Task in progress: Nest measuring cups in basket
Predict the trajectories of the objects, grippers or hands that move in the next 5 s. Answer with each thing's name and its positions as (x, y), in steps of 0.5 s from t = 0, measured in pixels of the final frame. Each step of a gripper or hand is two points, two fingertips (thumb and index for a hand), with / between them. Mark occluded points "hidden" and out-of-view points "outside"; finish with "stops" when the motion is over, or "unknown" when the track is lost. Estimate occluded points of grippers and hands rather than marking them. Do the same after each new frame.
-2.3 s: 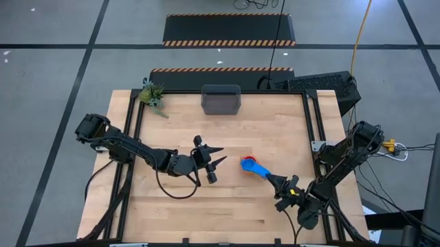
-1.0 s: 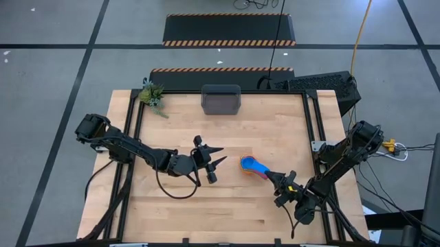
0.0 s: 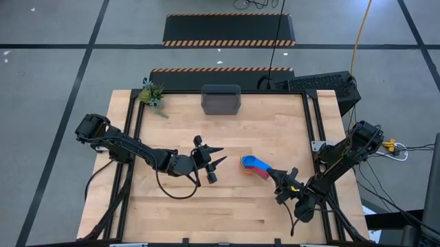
robot's right gripper: (267, 170)/(267, 170) (266, 171)/(266, 171) (266, 171)/(266, 170) (265, 173)/(266, 171) (264, 178)/(265, 174) (266, 181)/(266, 175) (267, 182)/(267, 175) (267, 178)/(268, 171) (267, 181)/(268, 174) (273, 174)/(274, 168) (276, 177)/(277, 167)

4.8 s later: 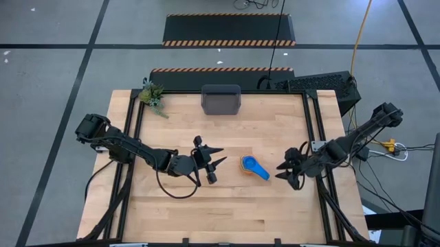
robot's left gripper: (224, 149)/(227, 157) (224, 150)/(227, 157) (224, 146)/(227, 153) (234, 144)/(238, 151) (249, 152)/(251, 159) (248, 151)/(249, 158) (248, 152)/(249, 159) (248, 152)/(249, 159) stops
robot's right gripper: (275, 175)/(276, 169) (275, 185)/(275, 171) (272, 191)/(272, 176) (267, 187)/(268, 177) (265, 186)/(267, 178) (265, 182)/(264, 177) (265, 178)/(264, 172) (266, 176)/(265, 170) (266, 172)/(264, 168) stops

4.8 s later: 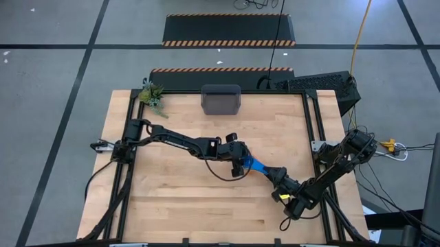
blue measuring cup: (254, 164) (254, 164) (253, 163) (253, 163) (252, 162) (252, 158) (251, 152) (249, 147) (239, 136) (228, 114) (224, 100)
stack of multicoloured measuring cups: (252, 165) (252, 165) (252, 164) (252, 163) (251, 163) (251, 159) (250, 154) (248, 150) (239, 139) (227, 118) (222, 106)
robot's left gripper: (245, 152)/(246, 159) (244, 152)/(245, 159) (244, 152)/(245, 159) (245, 152)/(246, 159) (245, 152)/(246, 159) (240, 144)/(242, 151) (229, 144)/(231, 151) (224, 143)/(227, 150) (216, 148)/(220, 155) (204, 153)/(208, 160) (205, 148)/(209, 154)
robot's right gripper: (267, 169)/(266, 165) (267, 168)/(266, 165) (267, 167)/(266, 166) (267, 166)/(266, 165) (266, 166)/(266, 166) (264, 166)/(264, 165) (262, 156)/(262, 155) (259, 153)/(259, 151) (250, 143)/(249, 141) (239, 122)/(239, 121) (234, 105)/(234, 103)

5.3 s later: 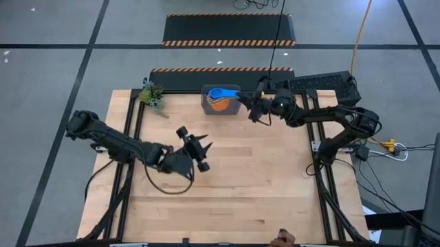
human hand: (280, 233)/(271, 242) (271, 219)/(262, 227) (266, 214)/(258, 221) (265, 214)/(257, 221) (266, 212)/(258, 219) (267, 210)/(260, 216) (267, 210)/(261, 215) (271, 210)/(265, 215) (276, 222)/(269, 226) outside outside
robot's left gripper: (207, 135)/(211, 142) (206, 119)/(210, 126) (205, 114)/(209, 121) (204, 110)/(208, 116) (204, 111)/(208, 117) (204, 111)/(208, 117) (204, 111)/(208, 117) (204, 112)/(208, 118) (204, 112)/(208, 118) (203, 107)/(207, 113) (205, 121)/(208, 128)
robot's right gripper: (235, 96)/(235, 94) (226, 88)/(226, 86) (225, 91)/(225, 90) (226, 94)/(225, 93) (227, 96)/(225, 94) (229, 97)/(228, 94) (230, 100)/(227, 95) (234, 98)/(232, 92) (234, 97)/(232, 90) (239, 105)/(239, 97) (245, 124)/(245, 118)

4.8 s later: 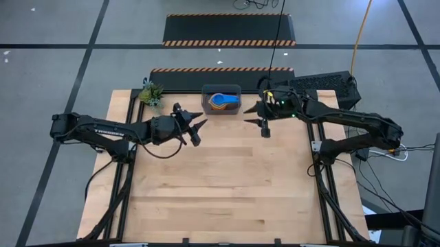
robot's left gripper: (203, 113)/(207, 120) (205, 130)/(208, 137) (201, 134)/(203, 141) (200, 142)/(201, 145) (192, 146)/(192, 146) (184, 143)/(184, 144) (183, 144)/(183, 144) (180, 143)/(180, 144) (178, 143)/(178, 143) (177, 141)/(177, 142) (170, 139)/(171, 140)
robot's right gripper: (243, 118)/(243, 111) (248, 131)/(247, 126) (253, 137)/(253, 136) (254, 140)/(254, 140) (256, 139)/(256, 139) (263, 146)/(263, 146) (268, 152)/(268, 152) (274, 151)/(274, 151) stops

